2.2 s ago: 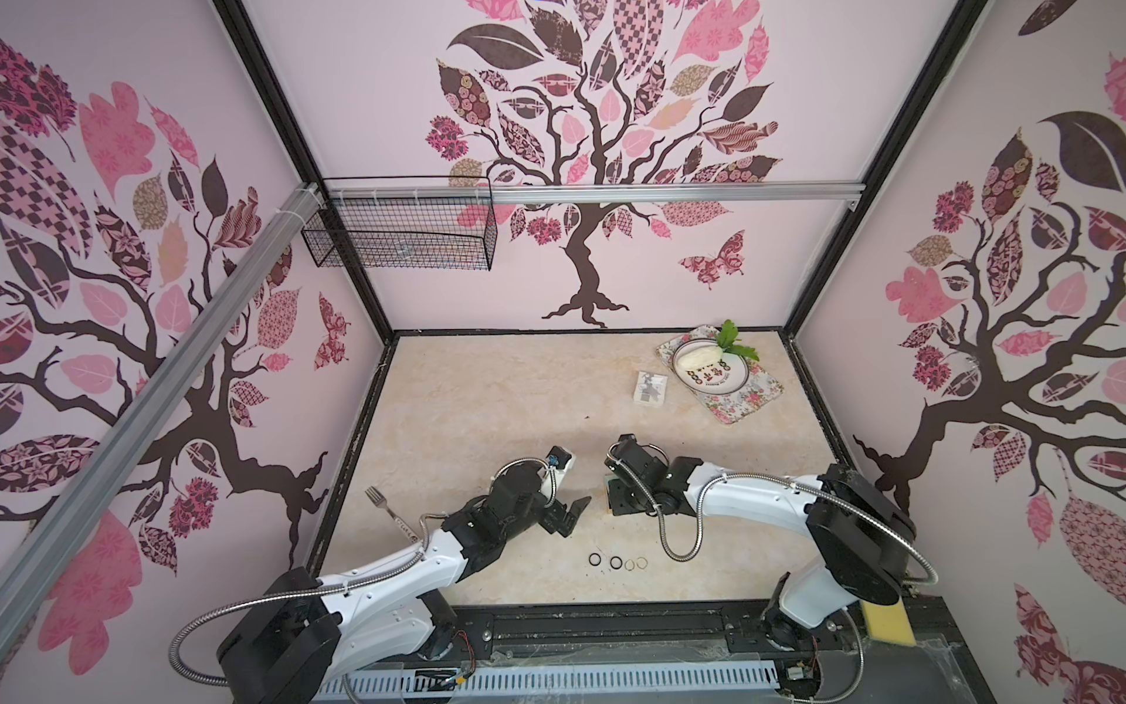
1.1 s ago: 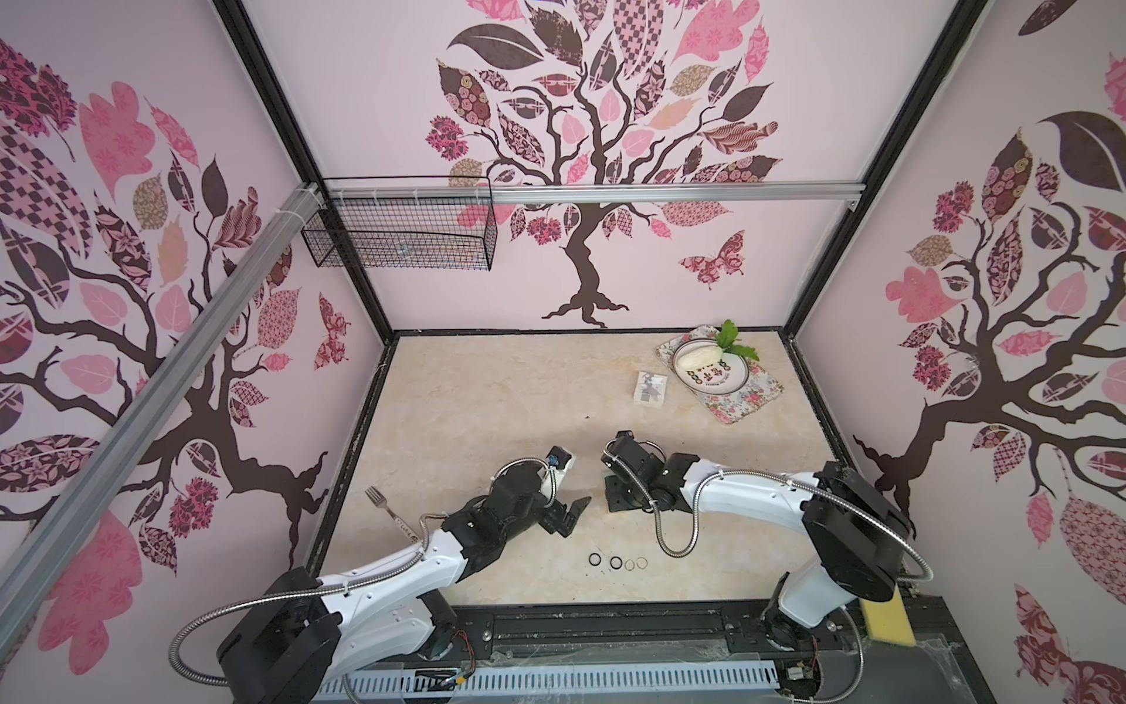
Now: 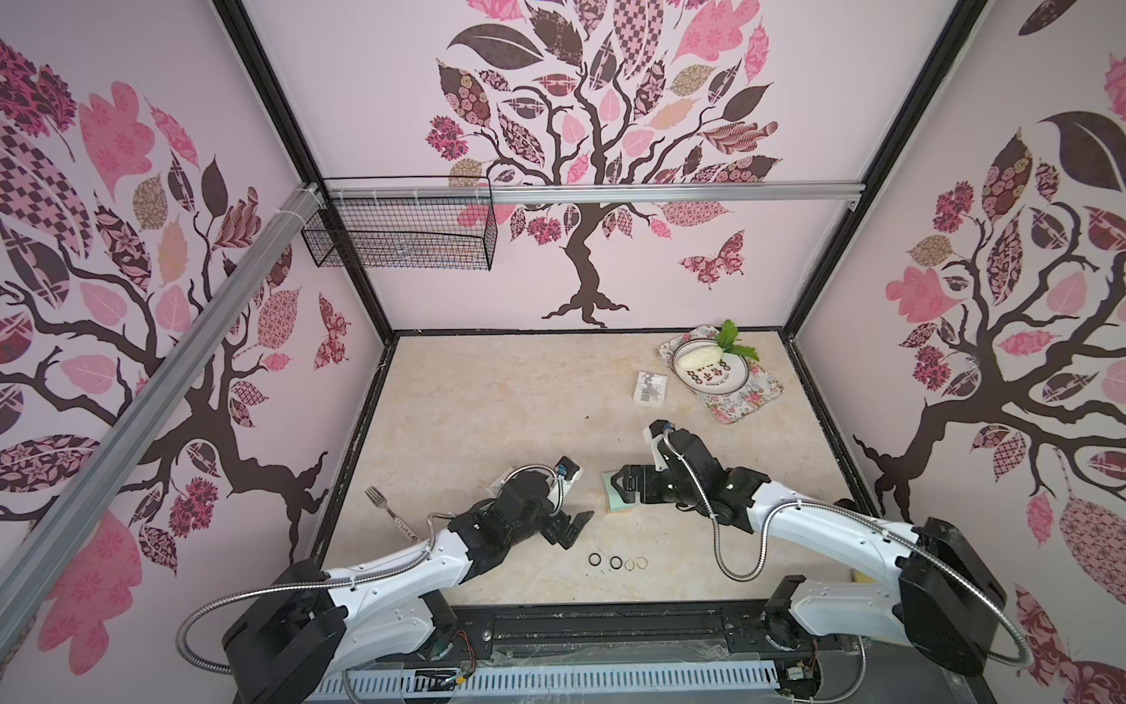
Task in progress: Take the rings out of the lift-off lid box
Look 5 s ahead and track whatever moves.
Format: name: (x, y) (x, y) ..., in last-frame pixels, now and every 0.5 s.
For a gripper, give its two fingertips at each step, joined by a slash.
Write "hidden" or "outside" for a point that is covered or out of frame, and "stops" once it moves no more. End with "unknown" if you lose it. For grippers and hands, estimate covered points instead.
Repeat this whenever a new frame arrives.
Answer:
left gripper: (593, 510)/(572, 502) (602, 524)/(582, 510) (603, 521)/(584, 509) (603, 519)/(584, 507) (603, 518)/(584, 507) (594, 502)/(576, 495) (598, 499)/(583, 488) (601, 498)/(587, 488) (603, 498)/(588, 488) (607, 494)/(591, 485) (616, 484)/(600, 478)
right gripper: (623, 503)/(612, 477) (625, 514)/(609, 489) (621, 519)/(602, 502) (620, 521)/(601, 504) (618, 522)/(597, 506) (625, 515)/(614, 494) (628, 508)/(619, 484) stops

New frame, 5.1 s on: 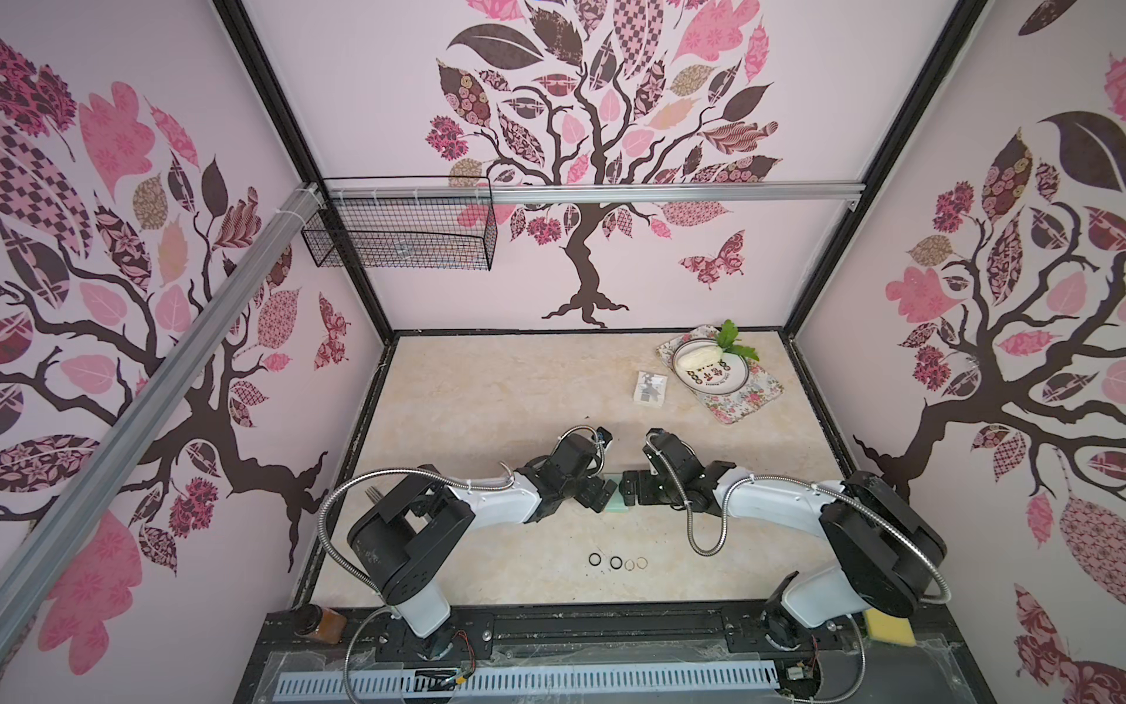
mint green box lid: (616, 493) (616, 493) (616, 493) (616, 493) hidden hidden hidden hidden hidden (609, 384) (609, 384)
left gripper: (617, 482)/(602, 477) (619, 480)/(602, 475) (588, 459)/(563, 456) (565, 484)/(538, 479) (563, 485)/(535, 480) (563, 486)/(535, 480) (560, 482)/(531, 479) (560, 484)/(531, 479) (532, 465)/(498, 465) (500, 468)/(463, 470) (501, 474)/(466, 473)
right gripper: (626, 505)/(621, 480) (628, 503)/(623, 479) (612, 498)/(605, 470) (600, 507)/(595, 477) (604, 502)/(599, 474) (595, 419)/(593, 393) (590, 388)/(588, 364) (591, 398)/(589, 371) (574, 434)/(560, 411) (526, 512)/(507, 487) (522, 515)/(503, 492)

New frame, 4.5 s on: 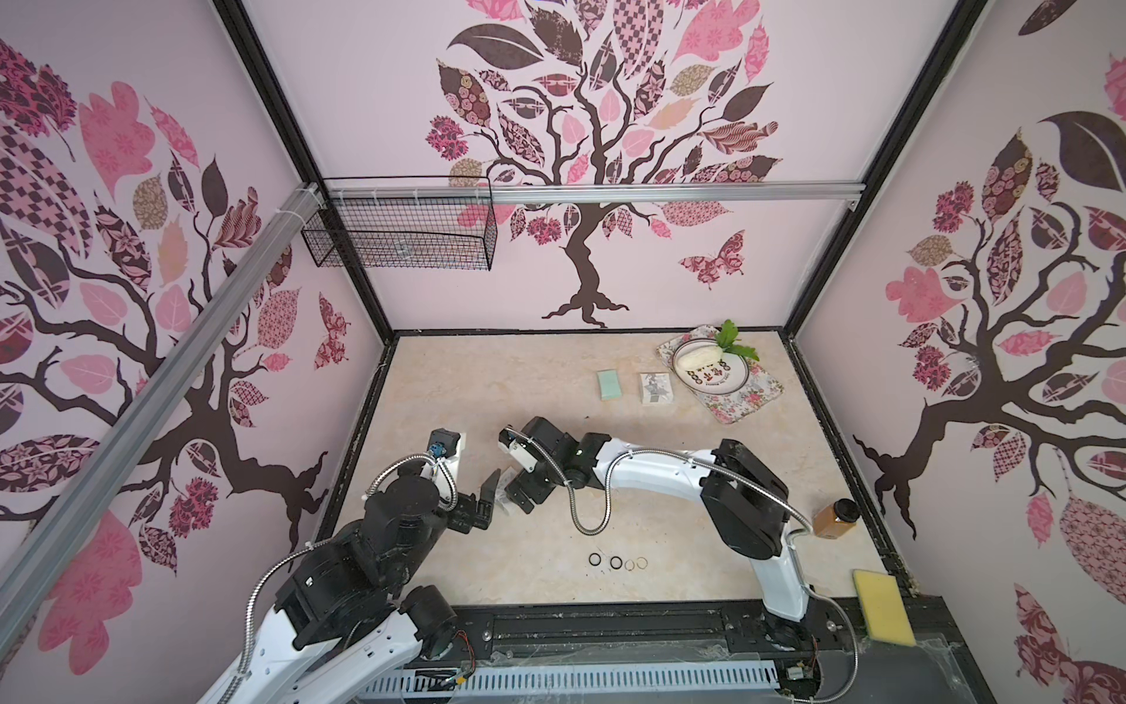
white box lid with grey bow: (509, 488) (509, 488) (509, 488) (600, 435) (617, 454) (617, 459) (619, 461) (620, 459) (621, 459) (621, 459) (637, 450)
white box base with grey insert: (510, 493) (510, 493) (510, 493) (596, 436) (612, 458) stops
left gripper: (500, 468)/(463, 470) (501, 474)/(466, 473) (503, 479)/(469, 476) (556, 468)/(530, 461) (603, 498)/(574, 458) (619, 496)/(591, 451) (628, 488)/(601, 452) (625, 485)/(602, 453) stops
right gripper: (526, 512)/(507, 488) (522, 515)/(503, 492) (518, 519)/(500, 497) (607, 456)/(588, 438) (623, 466)/(602, 452) (625, 472)/(603, 456) (626, 473)/(605, 457) (627, 472)/(606, 455) (628, 472)/(607, 454) (628, 472)/(607, 456) (643, 463)/(622, 445)

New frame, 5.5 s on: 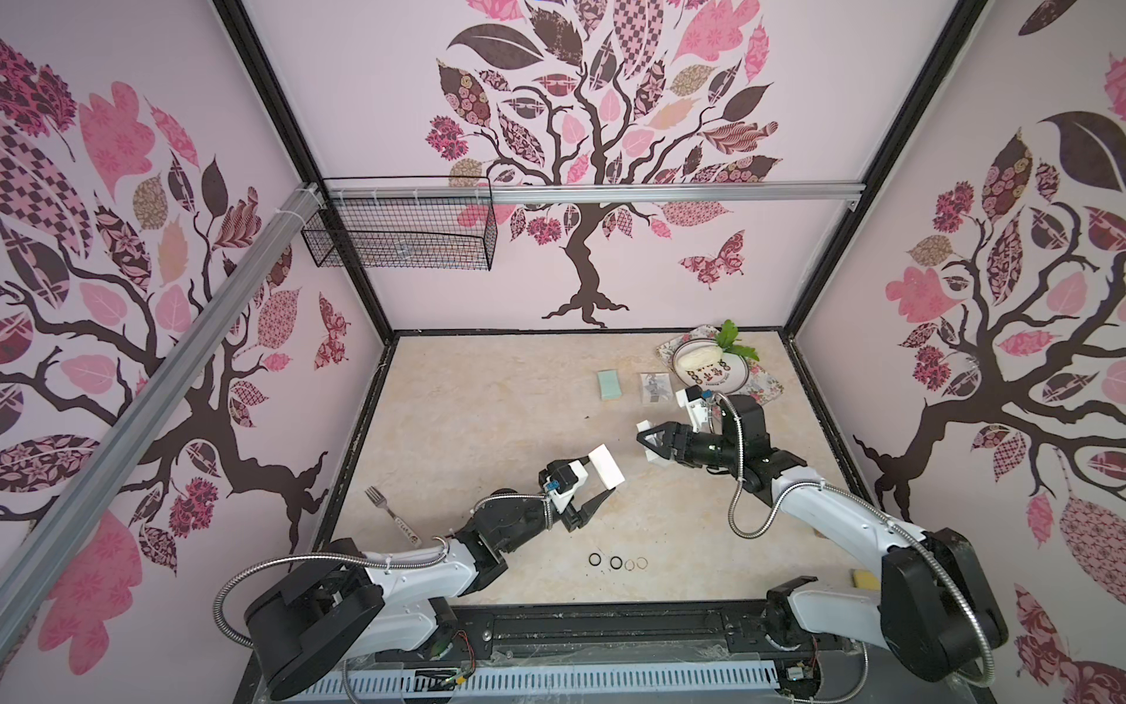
white box lid with grey bow: (653, 440) (680, 467) (684, 475) stops
white box base with grey insert: (605, 466) (615, 482) (619, 484) (626, 472) (638, 450) (643, 445) (638, 443) (622, 465) (619, 482) (616, 495) (616, 498)
left gripper: (614, 489)/(593, 458) (624, 504)/(602, 469) (627, 508)/(606, 472) (633, 498)/(614, 461) (645, 474)/(627, 438) (648, 473)/(629, 434) (625, 476)/(596, 427) (582, 480)/(545, 440) (576, 489)/(540, 455) stops
right gripper: (658, 454)/(637, 435) (671, 478)/(665, 459) (670, 480)/(664, 454) (683, 465)/(658, 436) (675, 464)/(653, 443) (673, 458)/(652, 439) (662, 450)/(646, 430) (642, 471)/(631, 449) (632, 483)/(623, 465) (623, 490)/(616, 479) (625, 486)/(605, 482)

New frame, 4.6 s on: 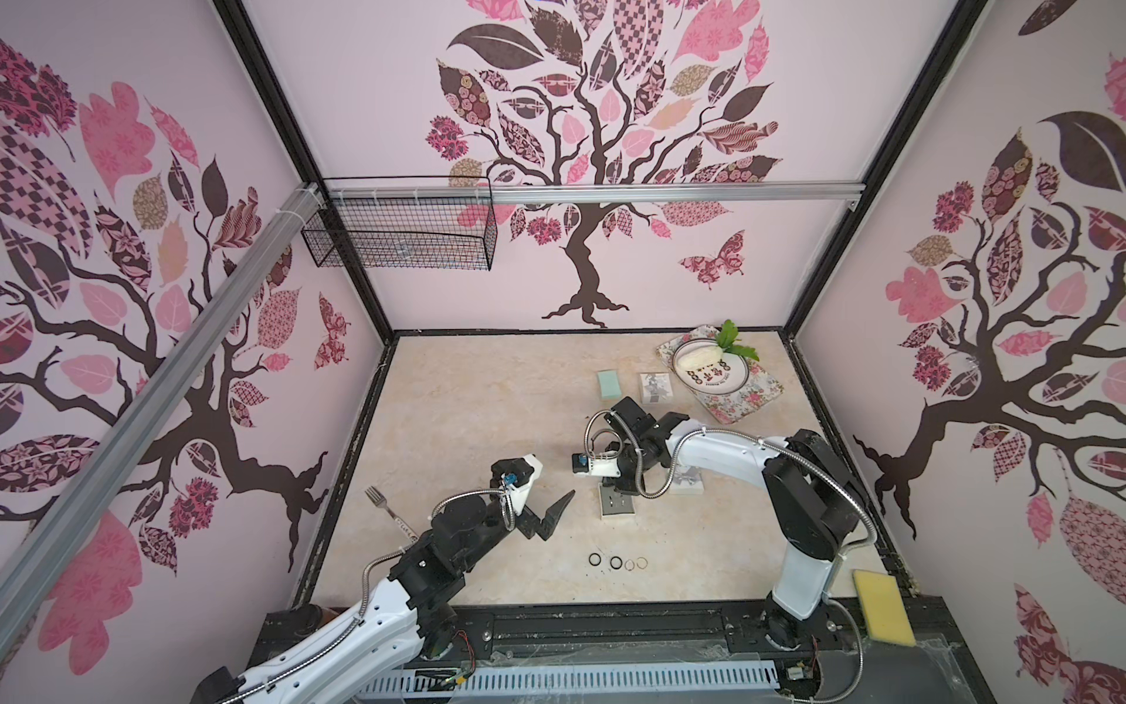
left gripper: (575, 491)/(537, 459) (577, 490)/(543, 461) (588, 485)/(566, 468) (606, 478)/(588, 473) (615, 473)/(597, 474) (617, 473)/(598, 476) (616, 475)/(597, 477) (614, 477)/(597, 478) (612, 484)/(596, 481) (611, 493)/(595, 486) (614, 494)/(598, 488)
right gripper: (621, 491)/(614, 482) (629, 486)/(608, 477) (646, 493)/(623, 461) (640, 508)/(621, 481) (634, 514)/(617, 490) stops

